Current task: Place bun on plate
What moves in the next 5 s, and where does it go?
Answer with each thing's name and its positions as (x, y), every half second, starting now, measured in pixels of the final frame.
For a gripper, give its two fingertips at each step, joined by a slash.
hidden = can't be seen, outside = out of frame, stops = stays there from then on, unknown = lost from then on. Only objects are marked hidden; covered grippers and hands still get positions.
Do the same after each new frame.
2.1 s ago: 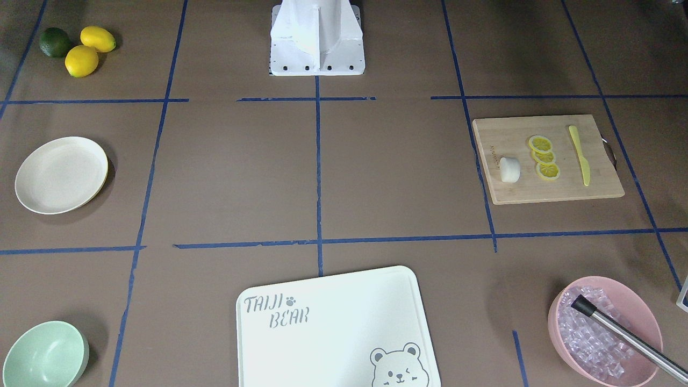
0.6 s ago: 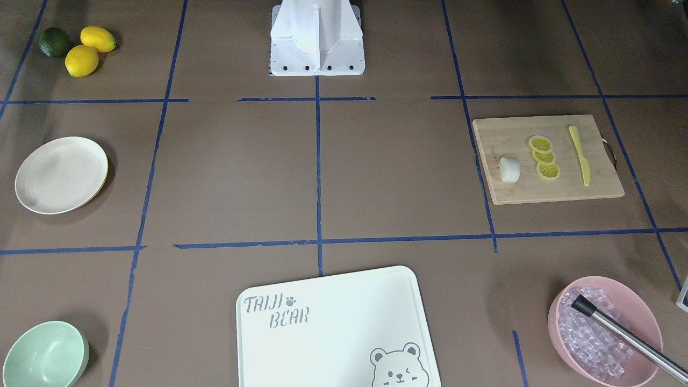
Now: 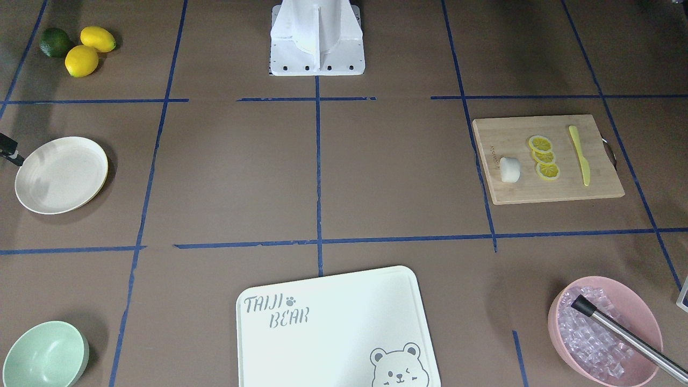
round white plate: (61, 175) (61, 175) (78, 177) (129, 183) (180, 188) (257, 186) (313, 181) (323, 178) stops
robot's right gripper: (26, 164)/outside (44, 169)/(9, 173) (39, 172)/(27, 174) (52, 170)/(50, 171) (127, 187)/(126, 188) (241, 186)/(239, 186) (284, 175)/(283, 174) (288, 178)/(273, 176) (250, 176)/(212, 172) (149, 185)/(104, 188) (5, 164)/outside

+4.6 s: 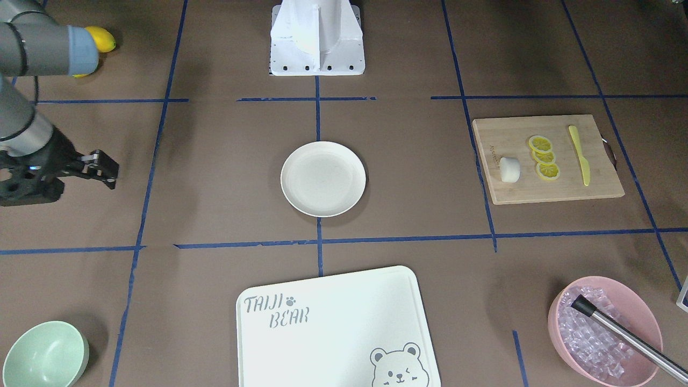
small white bun: (510, 170) (510, 170) (510, 170) (510, 170) (510, 170) (510, 170) (510, 170) (482, 173) (448, 177) (410, 177) (370, 175)
robot's left gripper: outside outside outside outside/(652, 132) (604, 153)/(567, 146) (544, 161)/(509, 157) (524, 168)/(495, 164) (508, 169)/(497, 168) (475, 178)/(463, 176) (379, 163)/(366, 164) (328, 164)/(315, 165)
robot's right gripper: (115, 185)/(69, 189) outside outside stops

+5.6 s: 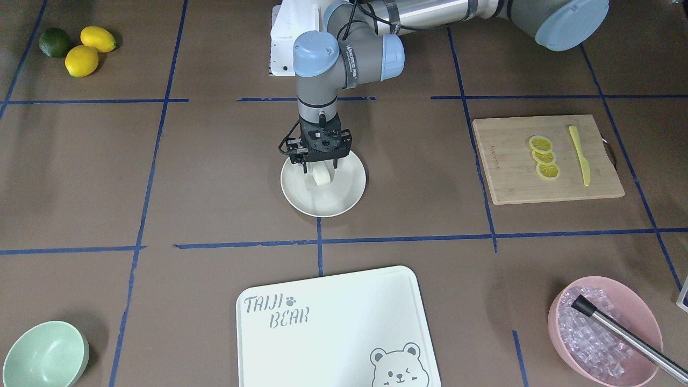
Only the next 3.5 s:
robot's left gripper: (332, 167)/(309, 170) (345, 153)/(306, 156) (436, 140)/(394, 133) (563, 145)/(519, 131) (683, 129)/(638, 117) outside/(654, 107) outside/(676, 110) outside

